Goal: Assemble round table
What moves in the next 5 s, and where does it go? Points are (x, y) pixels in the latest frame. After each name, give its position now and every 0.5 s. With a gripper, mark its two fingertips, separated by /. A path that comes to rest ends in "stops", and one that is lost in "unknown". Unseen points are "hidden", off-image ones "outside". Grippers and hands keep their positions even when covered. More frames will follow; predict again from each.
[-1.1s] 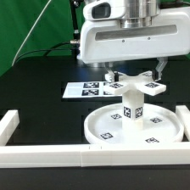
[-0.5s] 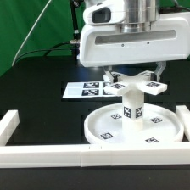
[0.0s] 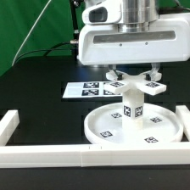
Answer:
gripper: (122, 85)/(145, 84) (123, 84)/(145, 86) (129, 83)/(141, 88) (132, 82)/(137, 89) (138, 82)/(130, 89) (140, 81)/(129, 89) (135, 64)/(140, 71) (129, 65)/(148, 69) (112, 71)/(145, 72) (115, 73)/(149, 74) (116, 75)/(150, 77)

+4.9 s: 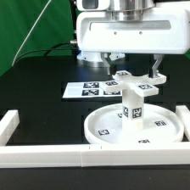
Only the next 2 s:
gripper: (116, 74)/(149, 76) (118, 79)/(151, 82) (118, 82)/(150, 84) (124, 81)/(144, 85) (127, 81)/(142, 87)

